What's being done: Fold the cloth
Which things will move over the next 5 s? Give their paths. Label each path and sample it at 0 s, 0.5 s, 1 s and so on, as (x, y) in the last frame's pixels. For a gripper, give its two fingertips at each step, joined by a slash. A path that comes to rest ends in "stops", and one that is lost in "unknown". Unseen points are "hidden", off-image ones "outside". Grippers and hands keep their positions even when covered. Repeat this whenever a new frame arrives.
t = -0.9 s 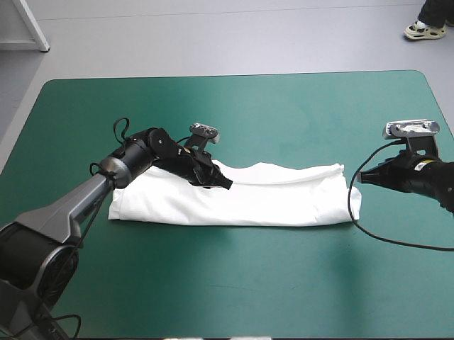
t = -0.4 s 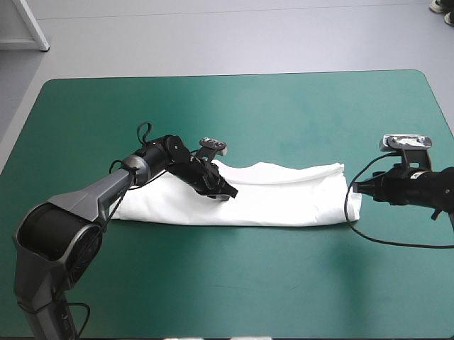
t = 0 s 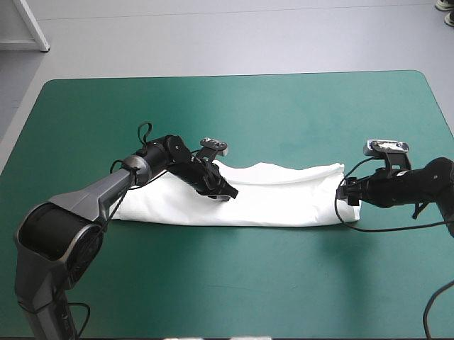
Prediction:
white cloth: (235, 194) (235, 194) (230, 192) (222, 188) (207, 187) (191, 186) (178, 190) (173, 191) stops
left gripper: (237, 193)/(229, 198) (237, 193)/(229, 198) (237, 193)/(229, 198) (239, 192)/(231, 196) (192, 172)/(186, 177) (139, 150)/(135, 156) (134, 153)/(129, 160) (135, 153)/(131, 160) (135, 155)/(131, 161) (129, 159)/(125, 166) (131, 159)/(126, 166)
right gripper: (338, 192)/(350, 203) (334, 191)/(345, 205) (321, 192)/(327, 202) (308, 164)/(312, 170) (261, 159)/(264, 164) (208, 159)/(211, 164) (160, 174)/(164, 179) (138, 181)/(143, 186) (139, 182)/(146, 186) (191, 172)/(197, 177) (218, 187)/(231, 193)

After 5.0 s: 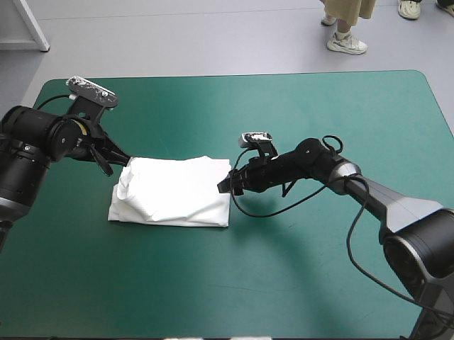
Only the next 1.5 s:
white cloth: (172, 192) (172, 192) (277, 180) (345, 173)
right gripper: (219, 187)/(231, 193) (215, 192)/(226, 198) (314, 175)/(320, 180) (377, 164)/(380, 169)

